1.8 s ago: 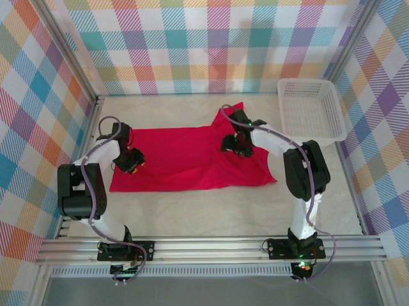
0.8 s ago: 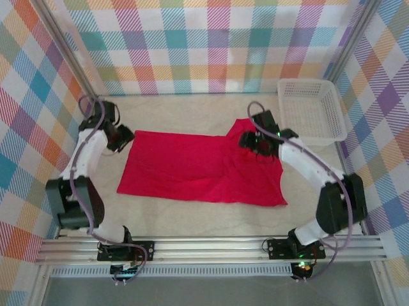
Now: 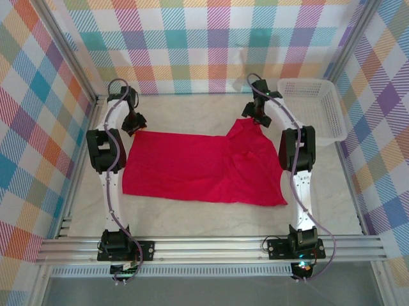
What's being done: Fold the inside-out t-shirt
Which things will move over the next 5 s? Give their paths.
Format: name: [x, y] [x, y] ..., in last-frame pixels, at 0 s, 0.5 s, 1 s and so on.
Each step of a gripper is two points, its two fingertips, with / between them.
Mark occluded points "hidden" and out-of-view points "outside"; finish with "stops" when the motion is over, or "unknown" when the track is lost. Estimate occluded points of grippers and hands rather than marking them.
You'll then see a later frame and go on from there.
red t-shirt: [208, 166] [208, 166] [208, 165] [206, 169] [205, 178] stops
robot's left gripper: [134, 134]/[141, 130] [138, 133]/[138, 133] [136, 131]/[137, 130] [126, 139]/[127, 138] [121, 166]/[121, 165] [119, 181]/[124, 176] [135, 165]/[141, 160] [131, 168]/[137, 163] [131, 167]/[137, 163] [126, 174]/[132, 169] [121, 188]/[126, 180]
robot's right gripper: [249, 116]/[263, 122] [250, 116]/[255, 119] [251, 107]/[251, 107] [262, 123]/[263, 123] [272, 160]/[272, 160] [268, 179]/[276, 184] [242, 157]/[253, 162] [240, 161]/[240, 161] [232, 192]/[242, 195] [230, 164]/[243, 167] [223, 180]/[235, 182]

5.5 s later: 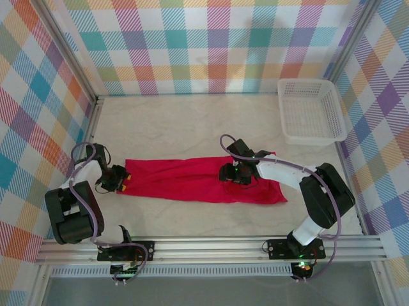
red t-shirt: [206, 179] [206, 179] [205, 179] [204, 178] [205, 179] [205, 179] [202, 180] [197, 182] [193, 181] [189, 180] [207, 175]
robot's left gripper: [125, 186]/[128, 179] [121, 163]/[121, 163] [134, 128]/[135, 128] [118, 159]/[118, 159] [120, 179]/[120, 179] [117, 170]/[124, 165] [136, 169]/[142, 164] [129, 170]/[135, 165] [126, 161]/[132, 156] [128, 167]/[134, 162] [140, 160]/[145, 155]
robot's right gripper: [222, 178]/[235, 180] [224, 176]/[237, 179] [225, 179]/[238, 182] [225, 179]/[238, 182] [225, 179]/[238, 182] [219, 161]/[233, 165] [231, 169]/[245, 175] [250, 172]/[271, 178] [247, 178]/[262, 182] [240, 175]/[242, 175] [269, 160]/[270, 160]

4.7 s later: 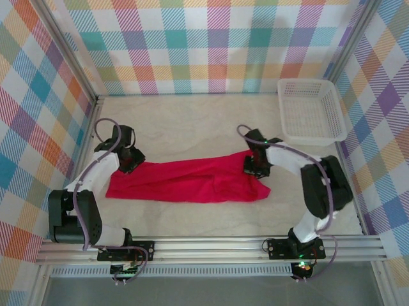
red t-shirt: [191, 178] [217, 173] [190, 175] [183, 175] [175, 175] [183, 171] [194, 165] stops
robot's left gripper: [134, 166]/[140, 161] [139, 157]/[145, 153] [125, 157]/[130, 151] [120, 163]/[124, 156] [127, 174]/[130, 168] [147, 171]/[150, 167] [153, 157]/[158, 153] [217, 155]/[223, 153] [182, 171]/[188, 169] [184, 159]/[190, 156] [193, 151]/[198, 149]
robot's right gripper: [251, 173]/[252, 173] [264, 158]/[265, 158] [215, 151]/[216, 151] [169, 156]/[170, 156] [167, 162]/[176, 161] [207, 176]/[207, 176] [224, 160]/[228, 161] [250, 158]/[254, 160] [242, 155]/[246, 157] [218, 149]/[222, 151] [213, 189]/[218, 190]

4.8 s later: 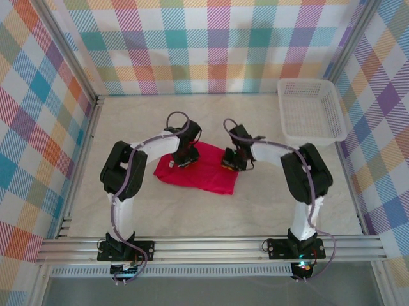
red t-shirt: [197, 167] [197, 163] [197, 163] [197, 163] [197, 163] [198, 164] [200, 147] [198, 121] [197, 125] [198, 146] [197, 141]
robot's left gripper: [187, 164]/[192, 162] [186, 143]/[195, 140] [158, 151]/[169, 144] [165, 153]/[175, 146] [172, 147]/[176, 144] [182, 142]/[182, 141] [180, 124]/[180, 124] [178, 81]/[178, 81] [178, 156]/[178, 156] [178, 135]/[179, 135] [174, 136]/[174, 135]
robot's right gripper: [223, 165]/[226, 167] [211, 165]/[221, 168] [204, 133]/[220, 136] [204, 136]/[208, 136] [204, 136]/[208, 137] [207, 136]/[209, 136] [208, 118]/[209, 118] [208, 75]/[210, 76] [211, 158]/[212, 158] [210, 132]/[212, 133] [211, 134]/[213, 134]

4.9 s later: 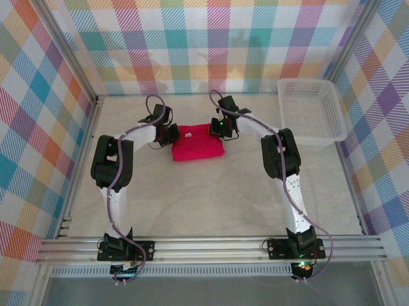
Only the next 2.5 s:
red t-shirt: [197, 143] [196, 134] [195, 125] [194, 119] stops
robot's left gripper: [175, 138]/[176, 138] [165, 130]/[171, 127] [178, 138]/[183, 135] [175, 121]/[184, 116] [149, 113]/[172, 109] [130, 161]/[153, 162]
robot's right gripper: [211, 133]/[212, 134] [214, 127]/[221, 130] [205, 139]/[209, 141] [205, 118]/[213, 122] [233, 112]/[255, 110] [270, 160]/[292, 157]

